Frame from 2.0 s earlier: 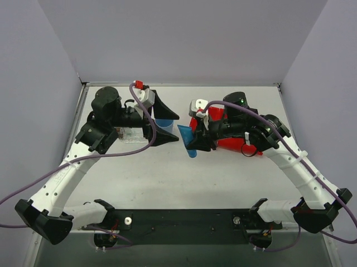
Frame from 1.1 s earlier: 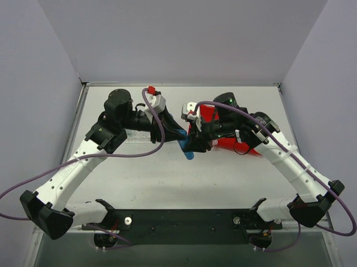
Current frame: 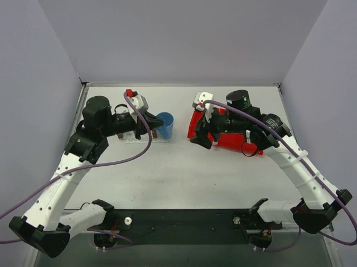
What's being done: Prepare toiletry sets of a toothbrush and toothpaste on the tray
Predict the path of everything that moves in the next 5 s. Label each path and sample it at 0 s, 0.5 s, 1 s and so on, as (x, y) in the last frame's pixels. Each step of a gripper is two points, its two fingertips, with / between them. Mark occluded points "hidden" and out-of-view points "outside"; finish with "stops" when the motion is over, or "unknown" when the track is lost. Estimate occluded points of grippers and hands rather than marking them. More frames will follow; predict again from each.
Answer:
blue toothpaste tube: (162, 128) (147, 120) (134, 114) (134, 114) (134, 116) (134, 117) (134, 118) (134, 119) stops
robot's left gripper: (163, 121)/(163, 121) (136, 106)/(137, 106) (134, 107)/(134, 107) (134, 107)/(134, 108) (134, 109)/(135, 110) (134, 111)/(135, 111) (134, 111)/(135, 111) (134, 112)/(134, 112) stops
robot's right gripper: (190, 139)/(195, 126) (203, 136)/(211, 125) (206, 138)/(214, 128) stops

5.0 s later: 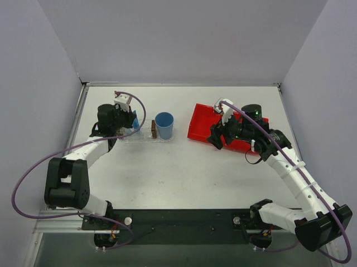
robot's left gripper: (135, 114)/(135, 115) (135, 115)/(136, 115) (135, 115)/(136, 115) (134, 115)/(138, 117) (130, 112)/(139, 115) (124, 102)/(135, 106) (122, 102)/(137, 110) (125, 109)/(140, 117) (126, 111)/(141, 120) stops
robot's right gripper: (207, 138)/(214, 129) (207, 138)/(214, 129) (207, 139)/(214, 130) (207, 139)/(214, 130) (207, 139)/(214, 130) (209, 137)/(217, 128) (215, 135)/(225, 128) (212, 142)/(221, 138) (212, 142)/(219, 139) (215, 142)/(221, 139) (217, 142)/(221, 141)

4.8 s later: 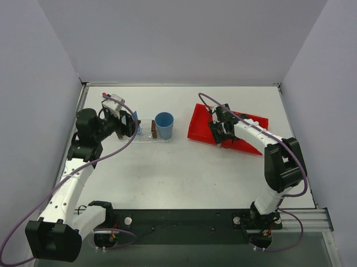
pink toothbrush: (215, 133) (216, 135) (219, 136) (224, 134) (229, 129) (227, 123) (211, 127) (205, 132) (203, 134) stops
robot's left gripper: (126, 112)/(140, 120) (126, 112)/(140, 120) (126, 112)/(140, 120) (133, 113)/(146, 123) (151, 114)/(162, 127) (163, 113)/(172, 128) (183, 118)/(188, 138) (190, 120)/(193, 140) (191, 124)/(192, 135) (191, 134)/(191, 135) (190, 133)/(190, 135)
robot's right gripper: (217, 142)/(221, 140) (218, 143)/(221, 142) (220, 144)/(222, 143) (225, 136)/(227, 135) (231, 133)/(232, 133) (230, 128)/(232, 127) (219, 131)/(220, 130) (213, 136)/(214, 136) (211, 138)/(212, 137) (211, 137)/(212, 136) (211, 138)/(214, 135)

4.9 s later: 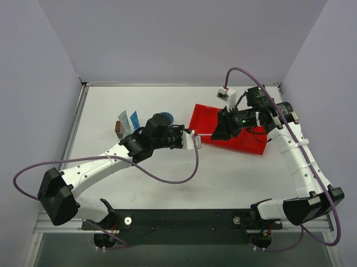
pink toothbrush: (201, 135) (192, 128) (179, 109) (181, 100) (183, 104) (185, 108) (185, 109) (185, 109) (185, 110) (189, 115) (187, 121)
robot's left gripper: (190, 134)/(190, 136) (184, 131)/(184, 133) (167, 116)/(169, 118) (182, 113)/(183, 114) (188, 123)/(189, 124) (189, 122)/(189, 124) (189, 124)/(189, 125) (189, 124)/(189, 125) (187, 121)/(189, 130) (174, 113)/(178, 127) (181, 108)/(184, 120)
robot's right gripper: (211, 138)/(214, 135) (211, 128)/(219, 122) (212, 118)/(219, 110) (190, 117)/(196, 108) (184, 114)/(190, 106) (182, 117)/(184, 113) (182, 117)/(183, 115) (181, 118)/(181, 117) (181, 118)/(181, 118) (186, 122)/(187, 122) (184, 129)/(184, 129)

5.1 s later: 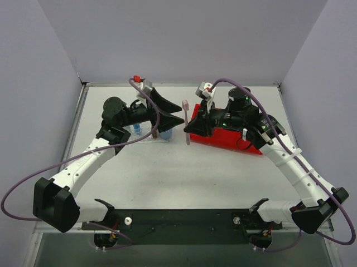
pink toothbrush: (186, 122) (183, 123) (183, 123) (175, 117) (154, 112) (143, 113) (143, 113) (143, 113) (143, 114) stops
robot's left gripper: (181, 108)/(184, 120) (184, 111)/(185, 120) (185, 116)/(185, 116) (179, 111)/(179, 111) (152, 104)/(152, 104) (143, 107)/(143, 107) (142, 104)/(142, 104) (142, 106)/(142, 106) (142, 108)/(142, 108) stops
robot's right gripper: (184, 130)/(184, 129) (181, 131)/(181, 131) (181, 131)/(181, 131) (180, 134)/(185, 123) (191, 131)/(199, 121) (202, 135)/(211, 126) (203, 136)/(211, 127) (203, 137)/(210, 128) stops

